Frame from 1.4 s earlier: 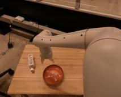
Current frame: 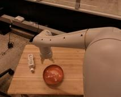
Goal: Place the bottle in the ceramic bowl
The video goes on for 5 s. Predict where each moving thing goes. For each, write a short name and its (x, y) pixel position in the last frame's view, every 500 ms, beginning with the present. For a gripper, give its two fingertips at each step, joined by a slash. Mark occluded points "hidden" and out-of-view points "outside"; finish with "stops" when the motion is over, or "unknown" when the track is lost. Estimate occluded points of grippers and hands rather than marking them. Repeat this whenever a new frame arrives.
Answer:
small white bottle: (31, 62) (31, 62) (31, 62) (31, 62) (31, 62) (31, 62) (31, 62) (31, 62) (31, 63) (33, 62) (41, 62)
robot's right gripper: (43, 64)/(55, 63) (42, 63)/(54, 62) (34, 62)/(45, 60) (28, 63)/(39, 59) (26, 63)/(37, 59) (24, 64)/(35, 60) (25, 64)/(34, 60) (26, 63)/(36, 59) (29, 63)/(34, 62) (32, 61)/(33, 60) (41, 59)/(42, 59)

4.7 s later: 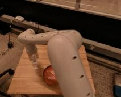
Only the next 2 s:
small white bottle: (34, 61) (45, 63) (52, 68) (53, 70) (54, 69)
robot's right gripper: (35, 59)/(36, 59) (45, 61)/(46, 61) (51, 66)/(55, 66) (48, 68)/(60, 67) (48, 68)/(61, 67)

